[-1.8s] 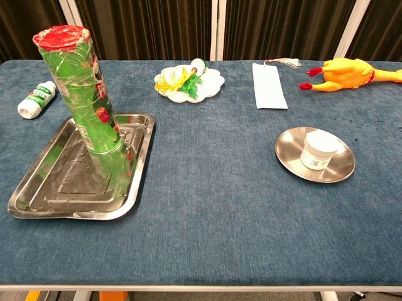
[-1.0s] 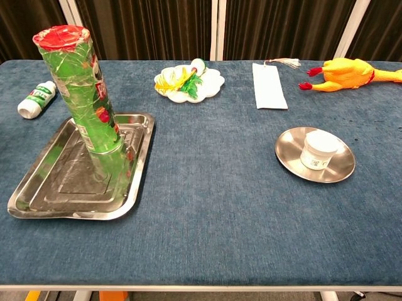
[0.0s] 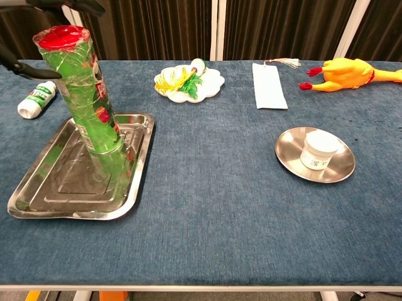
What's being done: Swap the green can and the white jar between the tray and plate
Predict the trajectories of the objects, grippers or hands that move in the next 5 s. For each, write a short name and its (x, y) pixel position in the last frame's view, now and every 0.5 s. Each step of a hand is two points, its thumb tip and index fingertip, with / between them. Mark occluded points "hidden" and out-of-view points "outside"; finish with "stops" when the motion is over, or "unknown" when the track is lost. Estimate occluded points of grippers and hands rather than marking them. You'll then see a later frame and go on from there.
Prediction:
green can with red top: (83, 90) (84, 89) (88, 90) (123, 66) (171, 65) (193, 72) (198, 76) stops
left robot hand: (61, 76)/(104, 13) (72, 78)/(109, 43) (77, 76)/(106, 52) (115, 48)/(142, 26) (166, 46)/(190, 26) (191, 56)/(216, 35) (179, 56)/(199, 15) (71, 66)/(91, 8) outside outside outside
right robot hand: outside outside outside outside outside outside outside outside (386, 150)/(352, 81) (348, 158)/(320, 115) (325, 160)/(302, 130)

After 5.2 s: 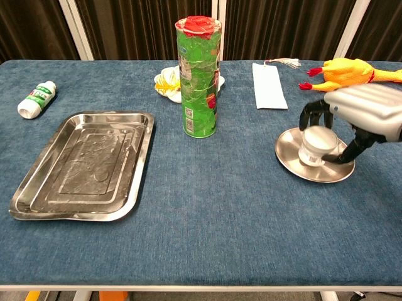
green can with red top: (199, 77) (199, 77) (199, 77) (199, 77) (199, 77) (199, 77) (199, 77) (208, 56) (292, 54) (333, 88) (336, 102)
small white jar: (317, 146) (265, 130) (206, 166) (200, 176) stops
right robot hand: (323, 158)/(301, 129) (273, 143)/(248, 112) (212, 179)/(187, 150) (210, 184)/(161, 127) (221, 73)/(210, 3) (224, 57)/(210, 1) (212, 66)/(188, 17) (219, 42)/(195, 4) (314, 37)/(293, 0) (352, 79)/(318, 33) (361, 99)/(315, 17)

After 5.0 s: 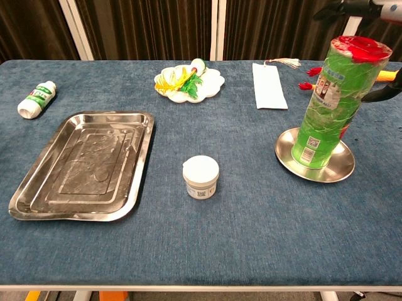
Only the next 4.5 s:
small white jar: (201, 177) (201, 177) (201, 177) (201, 177) (201, 177) (199, 178) (174, 149) (120, 132) (95, 138) (95, 138)
left robot hand: outside (0, 150)/(31, 94) (113, 167)/(159, 112) (170, 193)/(221, 150) (186, 196)/(228, 165) (189, 192)/(221, 170) (165, 161)/(192, 139) (114, 143)/(137, 121) (68, 139)/(94, 106) (36, 127)/(67, 75)

